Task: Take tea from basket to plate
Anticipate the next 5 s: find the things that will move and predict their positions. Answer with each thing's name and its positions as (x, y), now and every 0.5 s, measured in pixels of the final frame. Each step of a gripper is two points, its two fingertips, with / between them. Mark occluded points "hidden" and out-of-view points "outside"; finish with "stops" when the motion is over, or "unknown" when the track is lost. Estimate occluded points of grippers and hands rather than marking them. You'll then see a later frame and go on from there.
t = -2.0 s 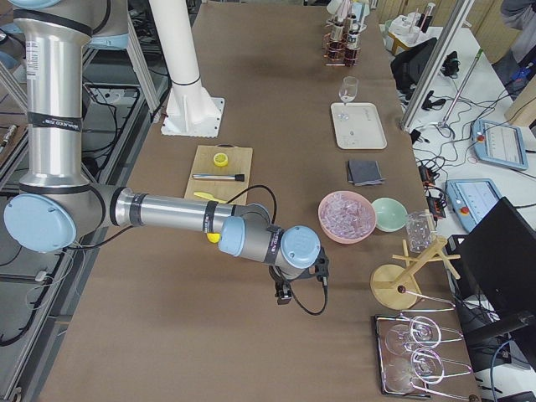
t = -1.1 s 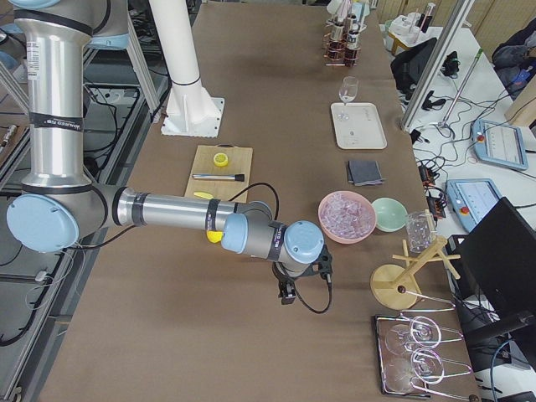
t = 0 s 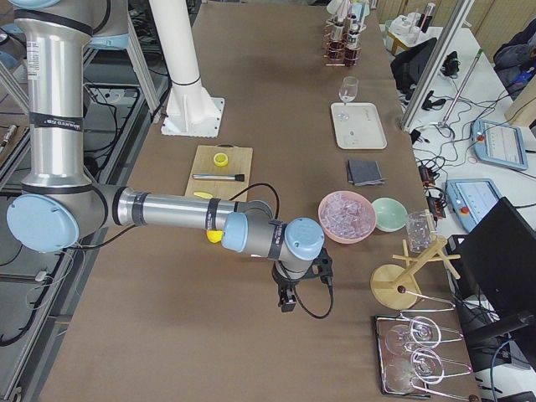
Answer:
robot's right gripper: (276, 274)/(282, 304) (278, 274)/(284, 304) (280, 271)/(287, 301) (284, 263)/(290, 292) (289, 253)/(294, 282) (296, 240)/(300, 267) (301, 229)/(305, 255) (302, 221)/(305, 246) (304, 214)/(307, 238) (303, 213)/(306, 237) (305, 211)/(309, 235)

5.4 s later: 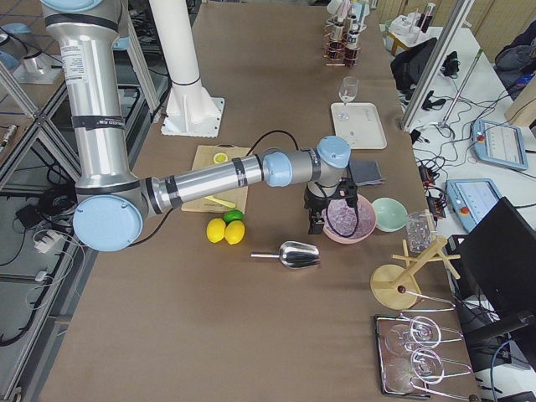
copper wire basket: (342, 44) (342, 44) (342, 44) (342, 44) (341, 42) (338, 36) (332, 32) (326, 29) (317, 28) (310, 35) (307, 50)
tea bottle with white cap: (352, 46) (352, 46) (352, 46) (352, 46) (351, 45) (348, 39) (342, 35) (336, 31) (328, 32) (321, 40) (318, 54)
tea bottle with white cap: (336, 40) (336, 40) (336, 40) (336, 40) (335, 38) (331, 30) (325, 26) (318, 23) (310, 22) (303, 30) (300, 44)
tea bottle with white cap: (350, 34) (350, 34) (350, 34) (350, 34) (349, 33) (346, 27) (340, 23) (334, 19) (327, 18) (321, 25) (318, 37)
robot's left gripper: outside outside (346, 1)/(355, 1) (348, 2)/(352, 3) (348, 1)/(352, 1) outside outside outside outside outside (314, 6)/(320, 6)
robot's right gripper: (307, 210)/(311, 233) (308, 211)/(313, 234) (308, 209)/(313, 232) (307, 208)/(312, 231) (305, 210)/(309, 233) (303, 211)/(306, 234) (303, 212)/(305, 235) (303, 211)/(304, 235) (298, 215)/(299, 239) (295, 214)/(296, 238) (292, 214)/(292, 238)

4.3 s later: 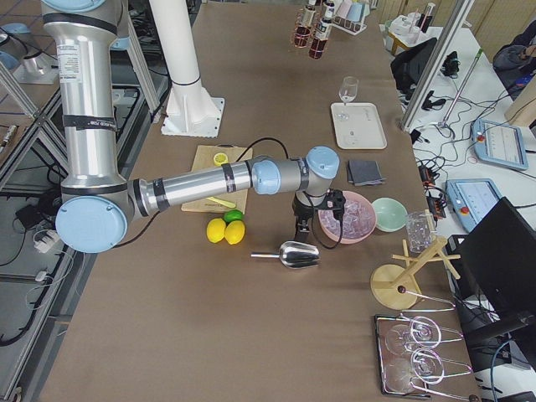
copper wire basket: (312, 29) (308, 44) (305, 58) (302, 72) (293, 79) (290, 82) (286, 86) (286, 92) (286, 99) (284, 104) (281, 107)
tea bottle with white cap: (322, 34) (319, 48) (317, 62) (314, 76) (306, 83) (301, 87) (297, 91) (297, 97) (297, 104) (296, 109) (293, 113)
tea bottle with white cap: (305, 24) (301, 38) (297, 53) (293, 66) (284, 72) (281, 75) (278, 79) (278, 85) (277, 92) (276, 98) (273, 100)
tea bottle with white cap: (322, 19) (319, 32) (316, 45) (312, 57) (304, 63) (301, 68) (298, 72) (297, 77) (297, 82) (295, 88) (294, 92)
robot's left gripper: outside outside (310, 15)/(315, 15) (304, 28)/(309, 28) (300, 32)/(305, 31) (296, 36)/(301, 36) (292, 40)/(297, 40) (290, 51)/(295, 50) (289, 55)/(294, 55) (288, 60)/(293, 60) (289, 62)/(295, 62)
robot's right gripper: (296, 216)/(296, 240) (295, 213)/(295, 237) (291, 213)/(292, 237) (290, 213)/(290, 237) (290, 210)/(290, 234) (288, 212)/(288, 237) (286, 214)/(286, 238) (284, 216)/(283, 240) (285, 215)/(285, 239) (287, 211)/(287, 235) (288, 205)/(288, 229)

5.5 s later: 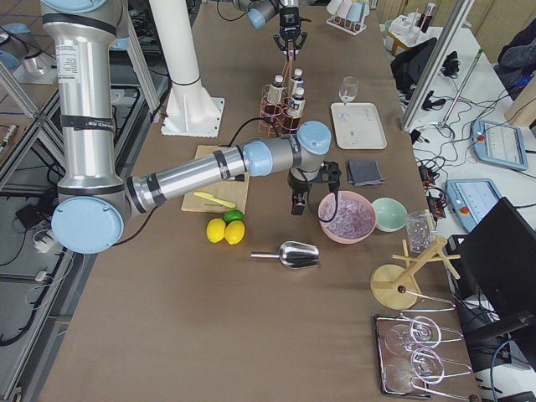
robot's right gripper: (293, 189)/(294, 214) (309, 146)/(305, 167) (319, 112)/(312, 130) (321, 90)/(314, 104) (307, 90)/(301, 101) (302, 86)/(298, 96) (296, 90)/(293, 99) (293, 95)/(292, 101) (294, 92)/(292, 99) stops

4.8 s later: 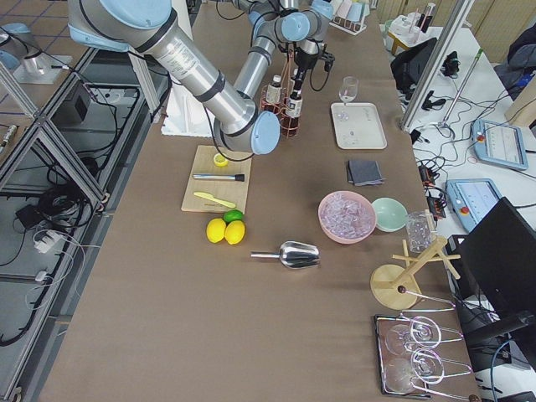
copper wire basket: (281, 107) (281, 107) (281, 107) (281, 107) (282, 106) (283, 104) (293, 89) (303, 72) (312, 56) (315, 46) (320, 40)
tea bottle with white cap: (293, 111) (293, 107) (292, 104) (293, 101) (316, 90) (339, 80) (348, 91) (356, 105) (361, 116) stops
tea bottle with white cap: (273, 100) (273, 100) (273, 100) (273, 100) hidden hidden hidden hidden (305, 47) (308, 38) (314, 32)
tea bottle with white cap: (294, 92) (294, 92) (294, 92) (294, 92) (295, 91) (296, 91) (305, 74) (316, 55) (325, 39) (328, 33) (334, 29)
robot's left gripper: (290, 64)/(295, 63) (290, 64)/(295, 63) (290, 64)/(295, 63) (290, 64)/(295, 64) (291, 63)/(296, 63) (292, 60)/(297, 59) (296, 47)/(302, 47) (305, 26)/(310, 25) (314, 9)/(319, 9) (321, 2)/(325, 2) outside
robot's right gripper: (295, 92)/(294, 97) (296, 92)/(295, 97) (294, 89)/(293, 93) (294, 79)/(293, 84) (310, 62)/(309, 67) (340, 54)/(340, 60) (363, 75)/(363, 81) (370, 91)/(371, 97) (366, 97)/(367, 102) (363, 99)/(364, 104) (364, 101)/(365, 107)

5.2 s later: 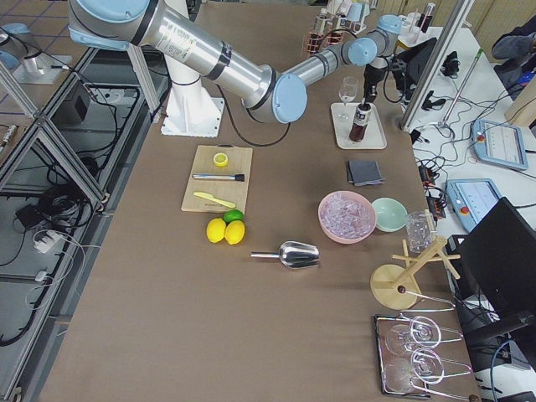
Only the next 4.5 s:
copper wire basket: (323, 39) (331, 37) (339, 34) (345, 33) (346, 36) (347, 40) stops
tea bottle with white cap: (318, 31) (326, 29) (333, 28) (339, 28) (340, 32) (342, 36) stops
tea bottle with white cap: (338, 28) (344, 26) (351, 25) (355, 25) (356, 28) (358, 32) stops
robot's right gripper: (364, 102)/(365, 107) (364, 102)/(365, 108) (364, 92)/(366, 105) (354, 88)/(357, 102) (330, 121)/(335, 139) (314, 154)/(319, 174) (301, 183)/(307, 206) (285, 217)/(293, 241) (279, 238)/(287, 264) (276, 255)/(282, 282)

